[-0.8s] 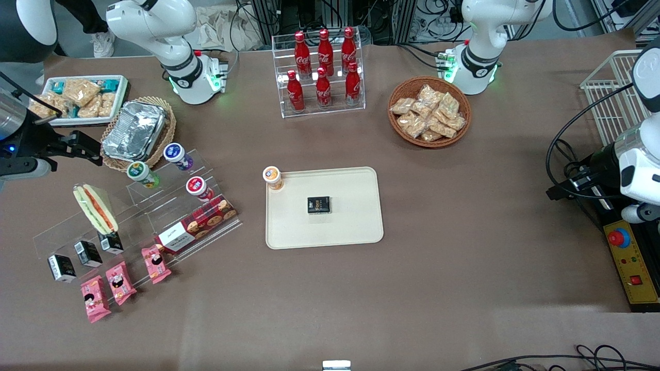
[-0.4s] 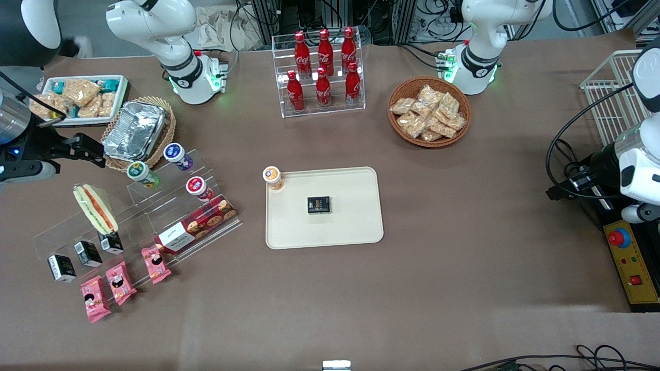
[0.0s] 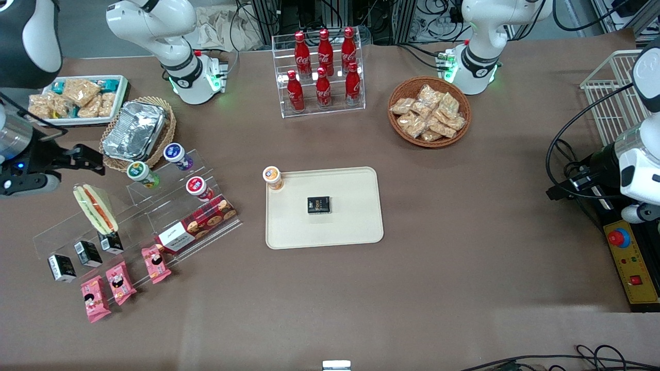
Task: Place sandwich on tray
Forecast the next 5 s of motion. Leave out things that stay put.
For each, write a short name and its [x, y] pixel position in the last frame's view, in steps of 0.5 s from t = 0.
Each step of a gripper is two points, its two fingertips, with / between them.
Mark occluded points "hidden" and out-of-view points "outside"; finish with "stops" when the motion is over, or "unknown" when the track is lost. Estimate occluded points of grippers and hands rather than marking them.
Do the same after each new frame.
wrapped triangular sandwich: [96, 208] [96, 208] [96, 208] [97, 210] [98, 211] [87, 219] [148, 218] [215, 217] [283, 223] [315, 225] [322, 226]
left gripper: [103, 172]/[102, 163] [71, 185]/[68, 176] [86, 194]/[92, 189] [88, 198]/[98, 192] [91, 201]/[103, 196] [73, 207]/[83, 200] [132, 211]/[141, 202] [199, 216]/[205, 205] [264, 225]/[270, 213] [309, 227]/[314, 215] [322, 227]/[327, 215]

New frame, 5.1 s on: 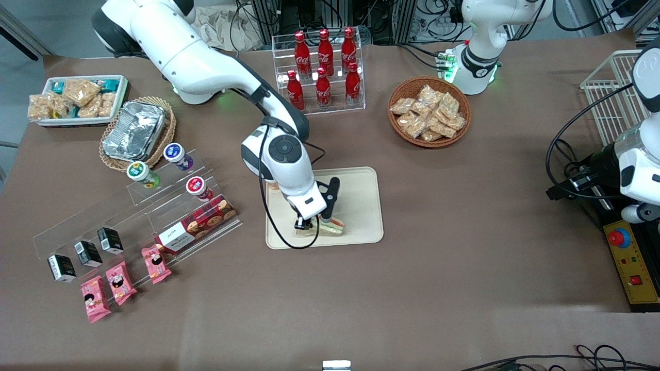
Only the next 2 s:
left gripper: [323, 227]/[328, 215] [321, 228]/[327, 217] [304, 220]/[315, 205] [227, 198]/[243, 178] [157, 177]/[170, 165]

